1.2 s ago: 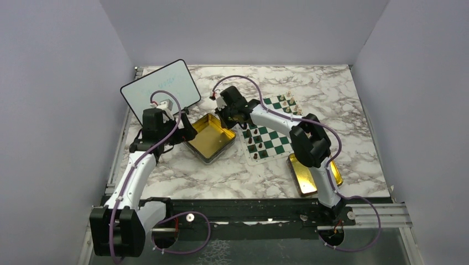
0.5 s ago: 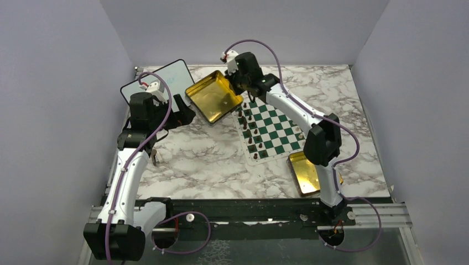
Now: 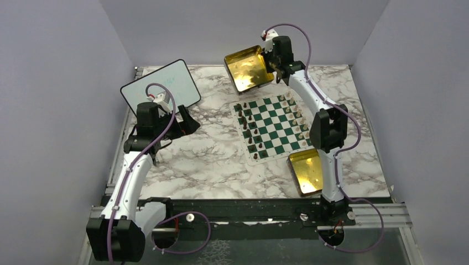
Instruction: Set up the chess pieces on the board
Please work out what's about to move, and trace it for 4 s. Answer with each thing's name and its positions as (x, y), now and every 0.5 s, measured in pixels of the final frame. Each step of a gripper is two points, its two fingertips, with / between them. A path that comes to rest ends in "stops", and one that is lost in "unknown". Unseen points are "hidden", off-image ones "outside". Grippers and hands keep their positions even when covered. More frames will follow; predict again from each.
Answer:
gold square tin: (248, 70) (254, 70) (252, 75) (256, 77) (262, 76) stops
robot's left gripper: (182, 129)/(199, 124) (183, 132)/(200, 127) (183, 133)/(200, 129) (183, 134)/(200, 129) (182, 134)/(200, 129) (183, 128)/(201, 123) (191, 107)/(209, 105) (196, 102)/(213, 101) (195, 116)/(211, 114)
robot's right gripper: (265, 64)/(265, 64) (269, 66)/(269, 66) (267, 72)/(268, 72) (271, 73)/(272, 73) (275, 70)/(276, 70) (271, 74)/(283, 71) (274, 76)/(293, 74) (280, 109)/(297, 109) (281, 119)/(297, 118)

